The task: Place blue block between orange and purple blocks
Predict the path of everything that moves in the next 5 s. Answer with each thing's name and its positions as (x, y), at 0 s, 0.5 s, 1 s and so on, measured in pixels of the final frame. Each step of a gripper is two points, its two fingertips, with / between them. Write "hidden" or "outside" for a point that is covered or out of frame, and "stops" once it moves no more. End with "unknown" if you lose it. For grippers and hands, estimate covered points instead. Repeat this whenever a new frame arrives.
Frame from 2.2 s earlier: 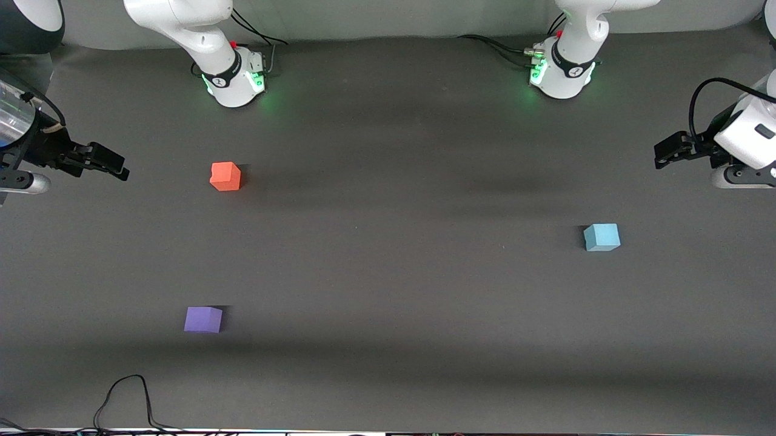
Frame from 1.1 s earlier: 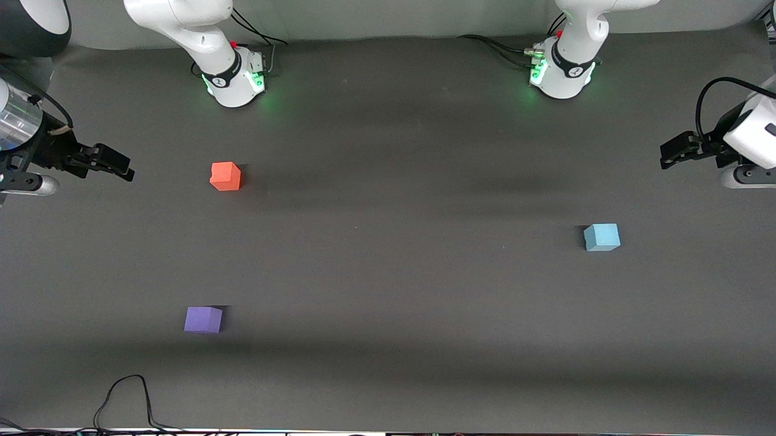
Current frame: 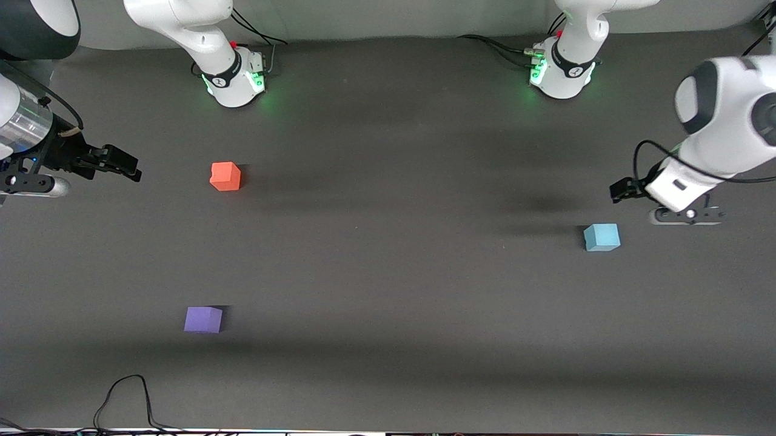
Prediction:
light blue block: (601, 237) (601, 237) (603, 238) (606, 241) (607, 243) (615, 246) (651, 214) (686, 179) (587, 165) (479, 179) (392, 204)
right gripper: (614, 201)/(611, 188) (591, 229)/(587, 214) (592, 241)/(588, 225) (597, 248)/(594, 230) (601, 250)/(598, 233) (608, 252)/(606, 235) (639, 217)/(637, 200) (667, 178)/(666, 159) (567, 164)/(565, 145) (465, 181)/(468, 165) (386, 210)/(395, 196)

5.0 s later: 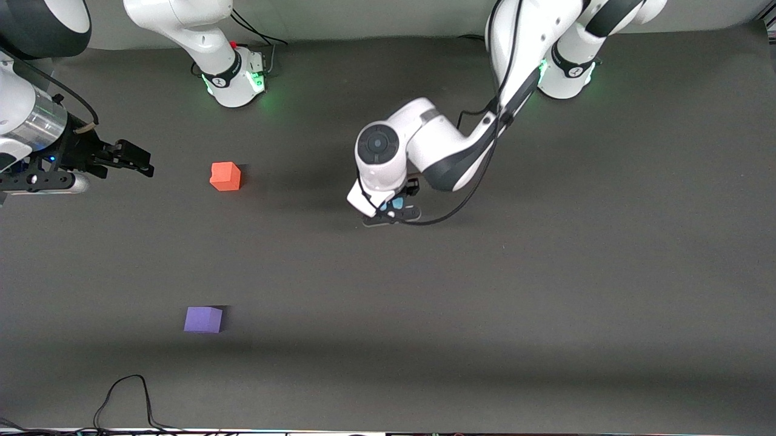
light blue block: (392, 203) (389, 209) (387, 215) (386, 218) (386, 218) (386, 218) (386, 218) (386, 218) (369, 221) (308, 229) (247, 238)
left gripper: (152, 174)/(149, 157) (157, 176)/(155, 159) (163, 178)/(160, 161) (203, 182)/(201, 165) (290, 188)/(290, 173) (378, 194)/(379, 181) (392, 217)/(395, 202) (390, 225)/(392, 210) (371, 229)/(375, 214) (312, 237)/(314, 222) (253, 246)/(254, 229)
right gripper: (386, 210)/(395, 196) (383, 216)/(393, 201) (381, 222)/(391, 207) (418, 220)/(427, 205) (510, 209)/(513, 193) (601, 198)/(600, 182) (641, 192)/(637, 175) (650, 194)/(647, 178) (654, 201)/(650, 184) stops

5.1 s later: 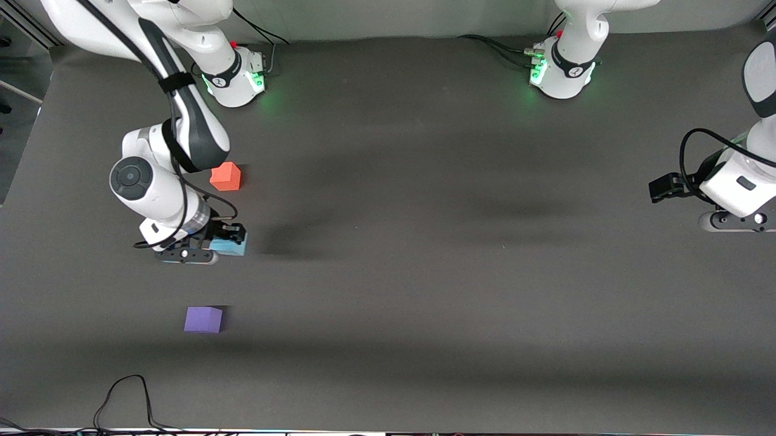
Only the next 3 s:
left gripper: (235, 248)/(236, 231) (228, 251)/(230, 234) (220, 254)/(223, 237) (211, 247)/(211, 231) (201, 240)/(199, 224) (174, 209)/(172, 191) (142, 169)/(139, 150)

